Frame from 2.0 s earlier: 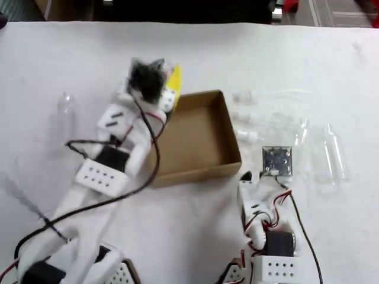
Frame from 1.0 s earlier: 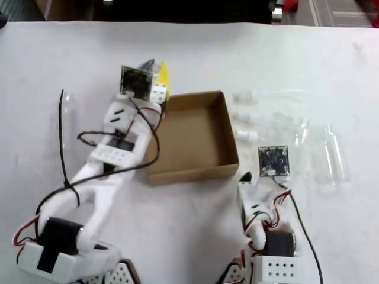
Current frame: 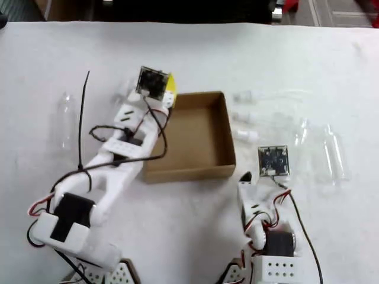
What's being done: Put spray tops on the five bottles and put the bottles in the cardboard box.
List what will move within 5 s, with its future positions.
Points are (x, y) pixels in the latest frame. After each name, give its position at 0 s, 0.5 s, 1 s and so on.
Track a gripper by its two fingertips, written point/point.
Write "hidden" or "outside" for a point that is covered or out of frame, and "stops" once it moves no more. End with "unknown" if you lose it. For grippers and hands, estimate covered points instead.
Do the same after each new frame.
white spray top: (129, 98) (129, 98) hidden hidden (129, 98) (129, 98) (129, 98) (129, 98) (129, 98) (134, 99) (137, 99)
left gripper: (160, 71)/(171, 73) (160, 75)/(179, 79) (148, 69)/(183, 78) (127, 56)/(159, 60) (62, 71)/(69, 72) (45, 64)/(59, 65) (93, 80)/(118, 82) (107, 90)/(130, 92) (110, 89)/(130, 92) (112, 85)/(132, 88) (113, 85)/(132, 89)

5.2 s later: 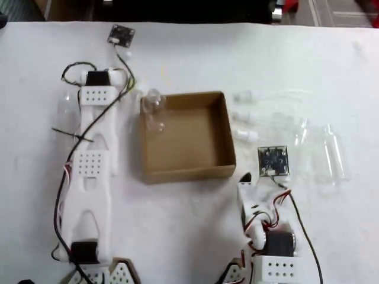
white spray top: (117, 105) (117, 105) hidden hidden hidden (82, 69) (78, 109) (99, 66) (123, 47) (144, 30) (154, 26)
left gripper: (114, 87)/(131, 91) (115, 89)/(130, 95) (115, 92)/(126, 102) (101, 73)/(112, 81) (88, 60)/(105, 68) (78, 50)/(102, 59) (70, 90)/(96, 99) (91, 51)/(114, 54) (118, 29)/(138, 32) (142, 10)/(159, 13) (152, 6)/(169, 9)

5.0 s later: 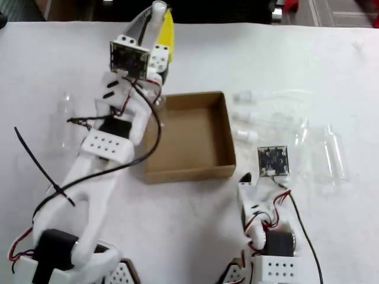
white spray top: (154, 26) (160, 34) (157, 41) (154, 49) (151, 56) (151, 69) (149, 88) (150, 93) (152, 97) stops
left gripper: (152, 6)/(169, 9) (158, 15)/(174, 18) (154, 24)/(169, 26) (150, 32)/(165, 35) (147, 41)/(162, 44) (146, 50)/(161, 53) (142, 49)/(158, 52) (136, 30)/(154, 32) (130, 10)/(151, 12) (128, 25)/(149, 27) (130, 43)/(150, 47)

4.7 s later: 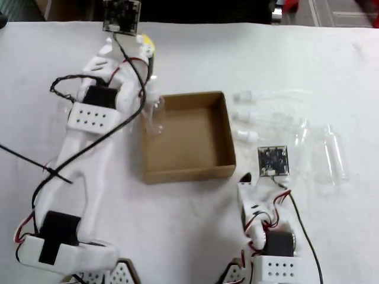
left gripper: (126, 33)/(146, 35) (133, 50)/(152, 54) (140, 62)/(156, 64) (141, 64)/(156, 67) (142, 66)/(156, 69) (143, 71)/(156, 74) (144, 76)/(157, 79) (141, 80)/(153, 82) (108, 111)/(115, 114) (90, 132)/(95, 134) (97, 136)/(102, 137)
right gripper: (249, 173)/(260, 173) (249, 173)/(260, 173) (249, 173)/(260, 173) (249, 173)/(260, 173) (249, 173)/(260, 173) (249, 173)/(260, 173) (249, 173)/(260, 173) (249, 173)/(260, 173) (249, 173)/(260, 173) (255, 172)/(267, 172) (268, 167)/(285, 168)

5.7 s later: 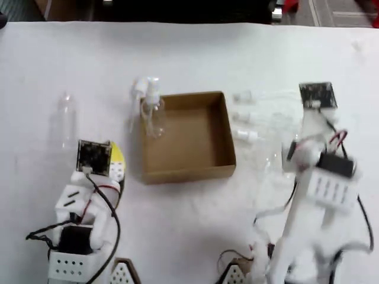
large clear bottle: hidden hidden hidden hidden hidden hidden (292, 108) (264, 105) (219, 98) (204, 95) (195, 98)
slim clear bottle: (277, 141) (277, 141) (265, 138) (269, 139) (265, 140) (264, 140) (266, 141) hidden (269, 140) stops
white spray top: (255, 137) (255, 137) (253, 128) (252, 130) (252, 130) (252, 130) (252, 130) hidden hidden hidden (252, 130)
right gripper: (287, 161)/(311, 163) (288, 135)/(324, 142) (283, 135)/(315, 143) (284, 137)/(311, 144) (284, 136)/(310, 142) (281, 128)/(309, 132) (277, 116)/(309, 116) (248, 110)/(281, 104) (204, 100)/(236, 90) (190, 95)/(220, 85) (183, 96)/(209, 87)

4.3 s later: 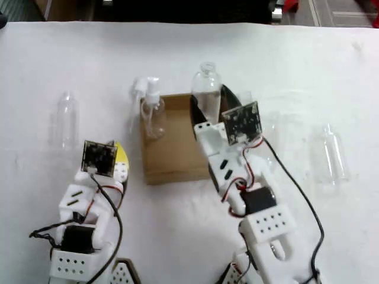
large clear bottle: (207, 95) (201, 96) (187, 101) (177, 107) (174, 107) (173, 108) stops
right gripper: (192, 95)/(223, 85) (188, 95)/(216, 86) (175, 98)/(200, 88) (166, 102)/(190, 92) (168, 101)/(196, 90) (171, 100)/(202, 89) (180, 106)/(207, 96) (185, 126)/(206, 116) (171, 132)/(191, 122) (171, 134)/(190, 124) (171, 135)/(189, 124)

